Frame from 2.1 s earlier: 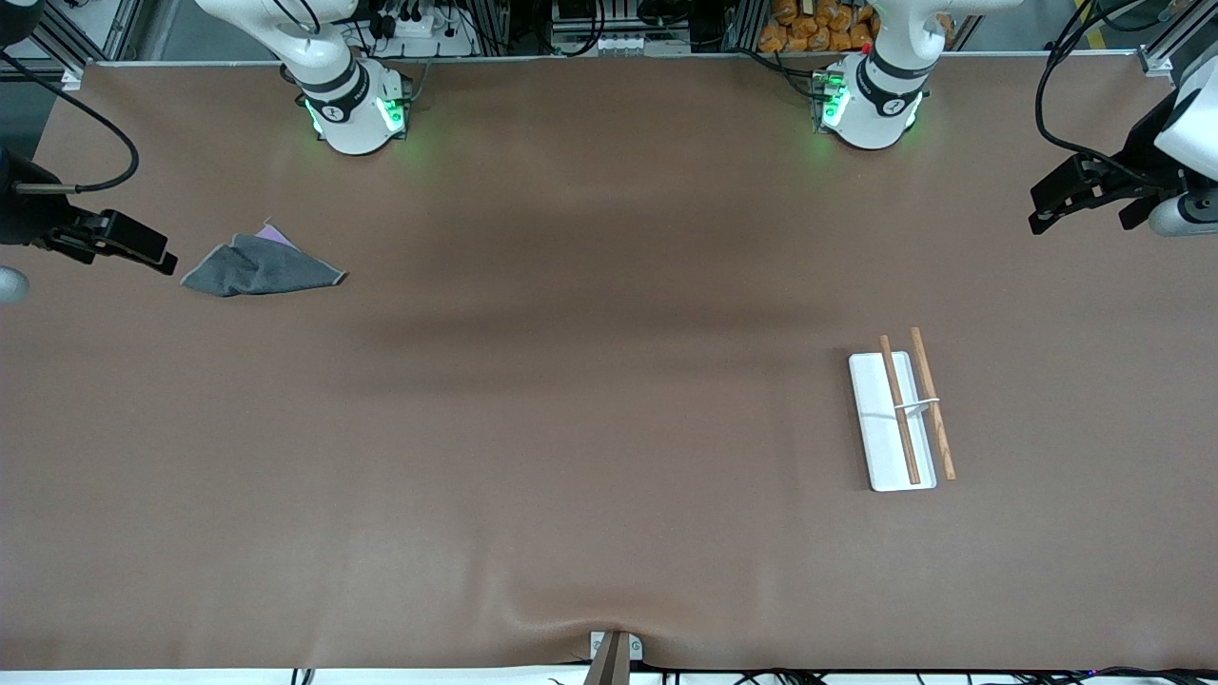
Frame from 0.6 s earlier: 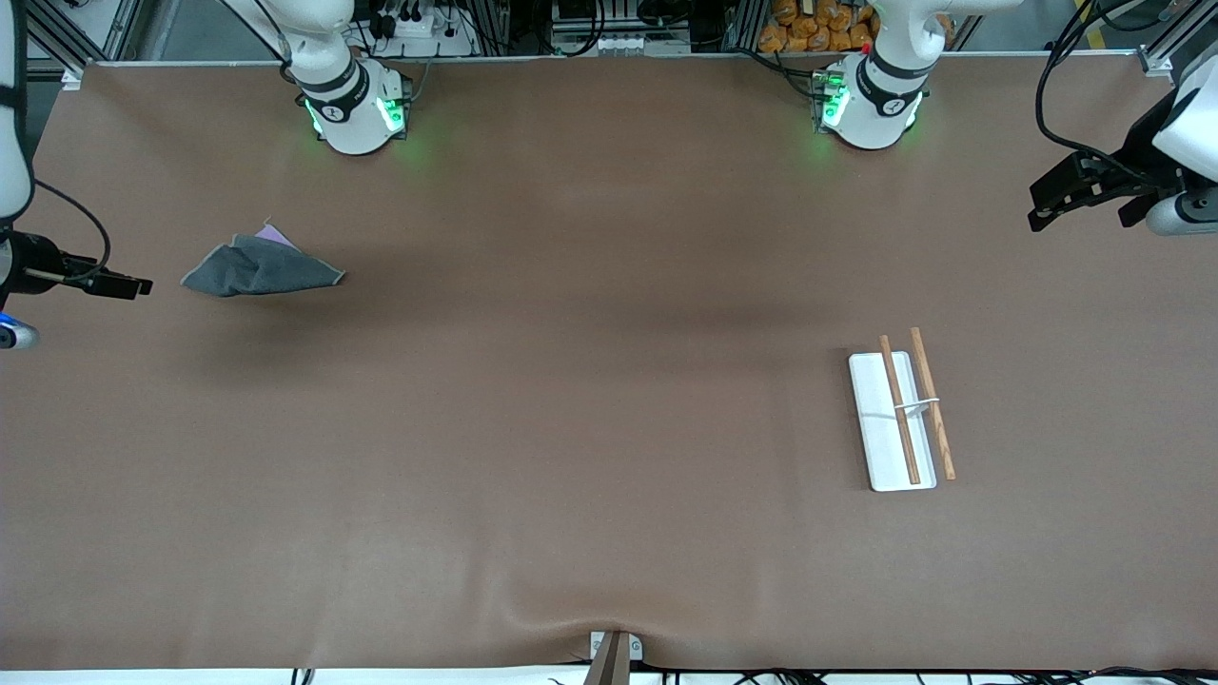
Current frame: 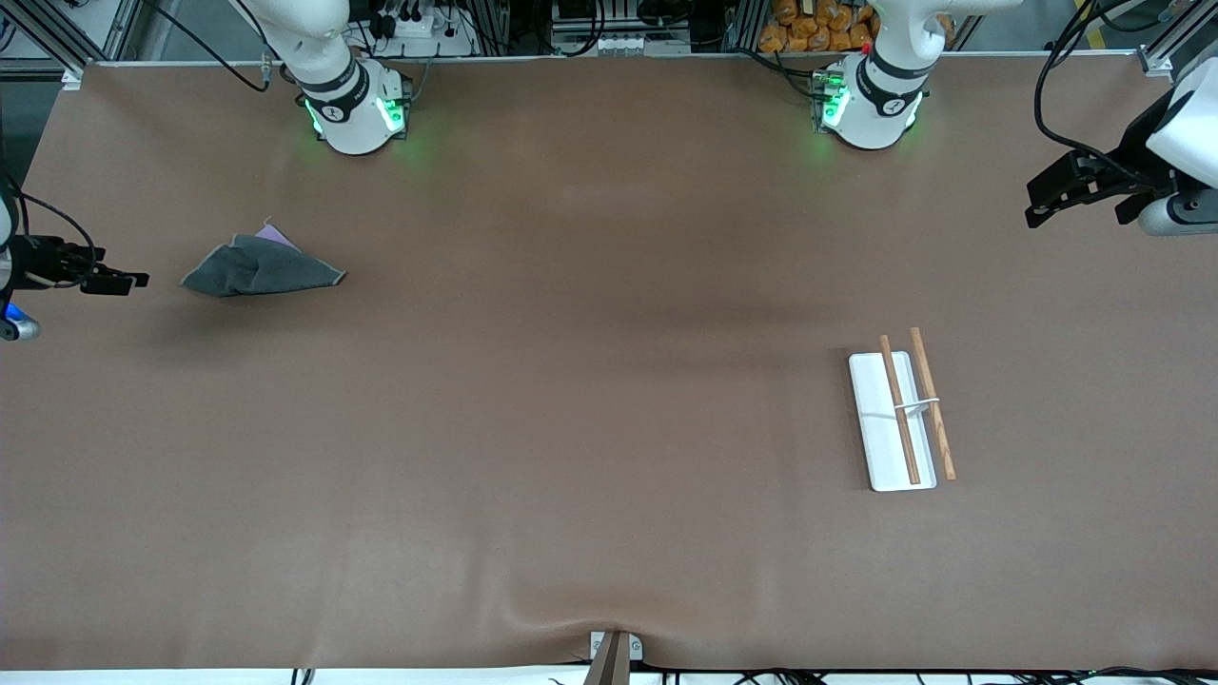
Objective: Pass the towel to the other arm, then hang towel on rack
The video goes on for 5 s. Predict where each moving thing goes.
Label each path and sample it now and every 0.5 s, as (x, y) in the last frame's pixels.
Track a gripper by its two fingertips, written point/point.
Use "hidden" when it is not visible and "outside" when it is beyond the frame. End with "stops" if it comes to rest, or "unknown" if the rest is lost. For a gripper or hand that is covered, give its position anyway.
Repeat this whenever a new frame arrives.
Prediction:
grey and purple towel: (263, 266) (263, 266) (263, 266) (263, 266) (263, 266) (268, 267) (281, 283) (310, 308) (389, 305) (471, 285) (541, 263)
robot's left gripper: (1032, 221)/(1115, 217) (1031, 222)/(1113, 217) (1028, 219)/(1110, 215) (1025, 218)/(1107, 214) (1024, 216)/(1106, 213) (1024, 216)/(1106, 213) (1024, 216)/(1106, 213) (1019, 216)/(1101, 213) (1001, 212)/(1078, 212) (962, 227)/(1030, 227) (904, 255)/(962, 244)
robot's right gripper: (105, 255)/(145, 279) (139, 268)/(174, 291) (160, 269)/(192, 287) (179, 271)/(200, 283) (197, 279)/(199, 280) (204, 286)/(205, 287) (202, 288)/(202, 289) (262, 287)/(263, 288) (358, 276)/(359, 277) (447, 249)/(448, 250) (541, 211)/(542, 213)

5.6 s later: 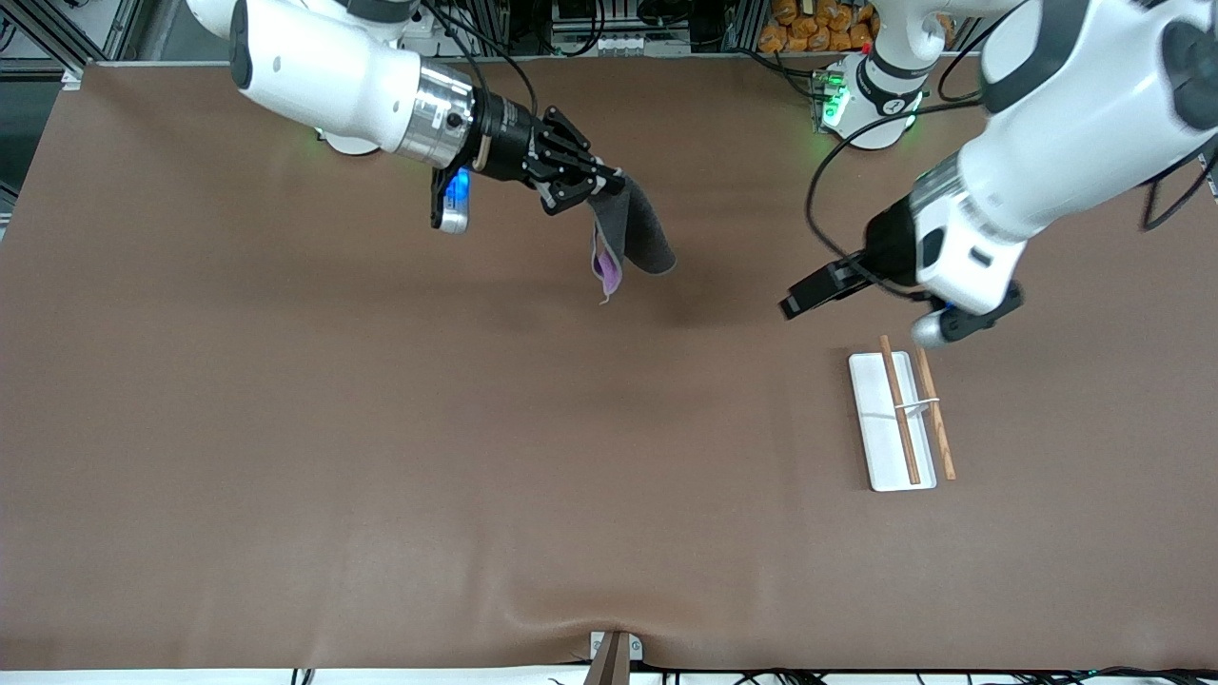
robot's left gripper: (788, 311)/(841, 289) (698, 344)/(742, 312) (642, 335)/(681, 301) (615, 314)/(649, 284) (616, 309)/(648, 281) (611, 294)/(639, 270) (608, 286)/(631, 267) (610, 283)/(626, 270) (607, 279)/(621, 268) (607, 269)/(608, 269) (616, 278)/(617, 277)

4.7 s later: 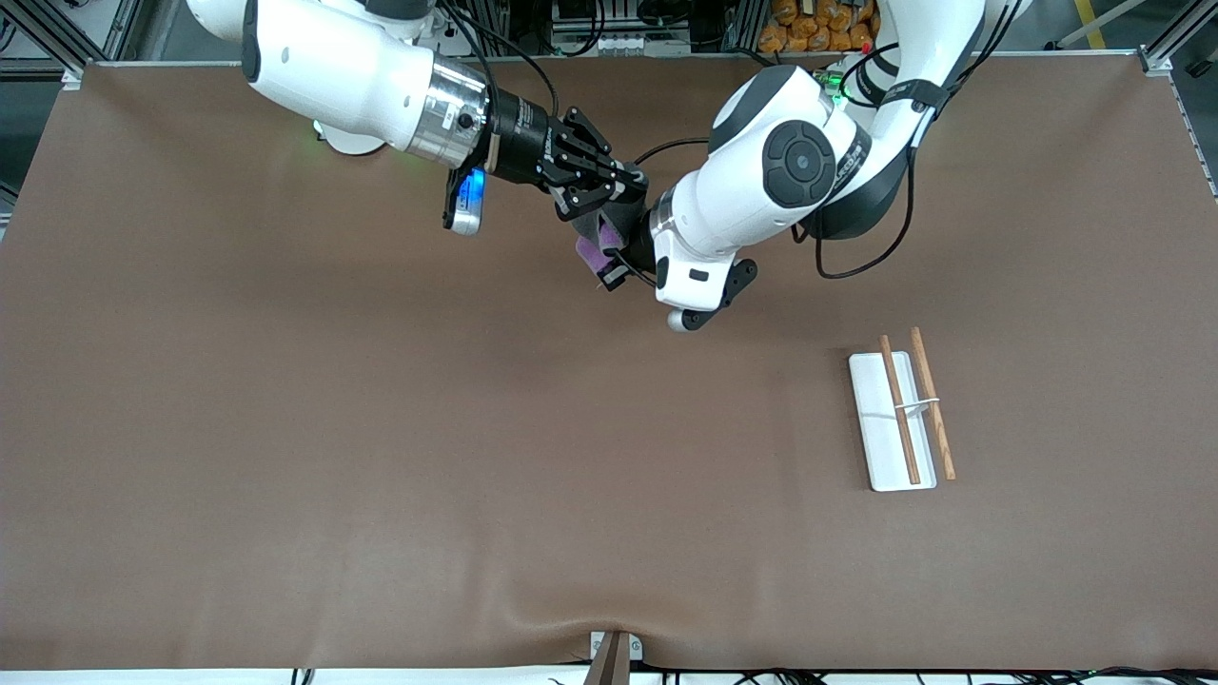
grey and purple towel: (611, 234) (633, 254) (669, 322) (660, 328) (760, 351) (824, 356) (847, 384) (860, 401) (878, 401) (898, 397) (917, 393)
robot's left gripper: (609, 271)/(610, 270) (628, 289)/(629, 288) (676, 326)/(677, 325) (687, 329)/(687, 329) (773, 339)/(774, 339) (859, 345)/(860, 345) (873, 353)/(874, 353) (891, 376)/(892, 376) (953, 386)/(954, 386) (958, 371)/(958, 372) (993, 362)/(994, 363)
robot's right gripper: (642, 191)/(642, 192) (642, 191)/(642, 193) (637, 181)/(639, 219) (597, 182)/(606, 244) (483, 211)/(506, 268) (296, 271)/(330, 313) (138, 283)/(195, 304) (93, 270)/(156, 287) (98, 266)/(165, 280) (137, 277)/(207, 284) (150, 281)/(222, 286)

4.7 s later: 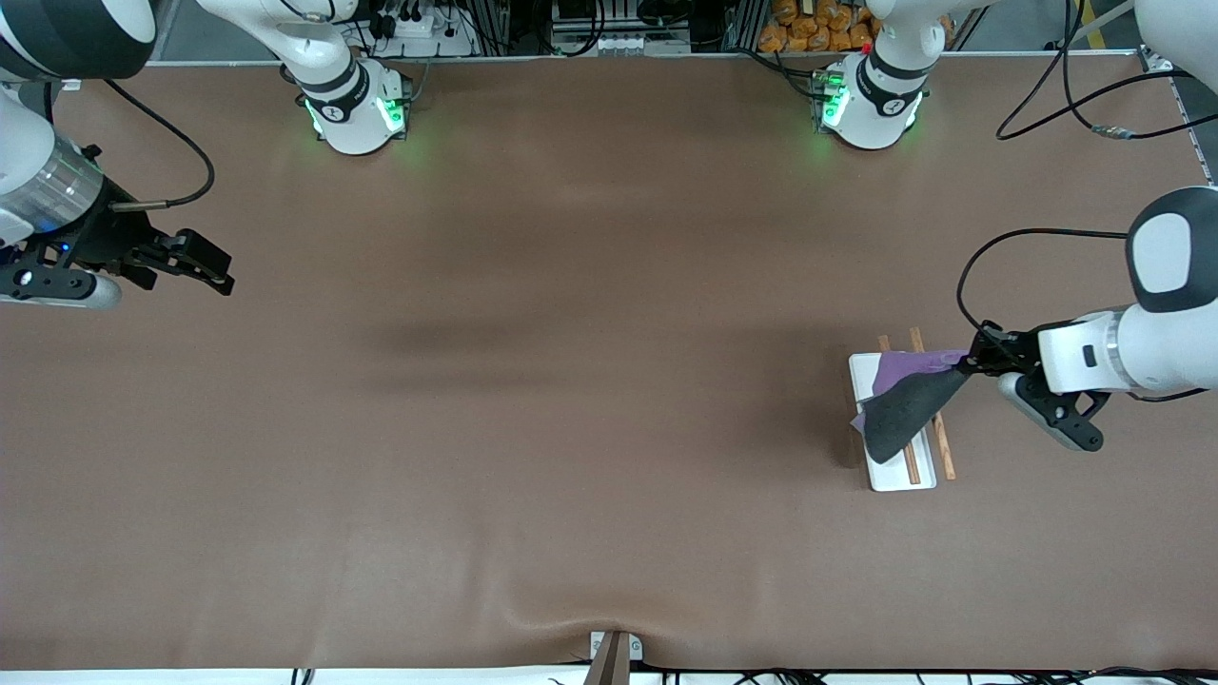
robot's left gripper: (963, 365)/(964, 366) (1004, 361)/(1005, 361) (1016, 359)/(1017, 359) (1009, 351)/(1033, 372) (1023, 332)/(1076, 363) (984, 287)/(1050, 298) (983, 276)/(1061, 280) (999, 263)/(1080, 264) (1036, 241)/(1123, 238) (1046, 244)/(1133, 238) (1036, 219)/(1121, 210)
robot's right gripper: (156, 283)/(227, 288) (140, 277)/(211, 283) (117, 277)/(188, 285) stops

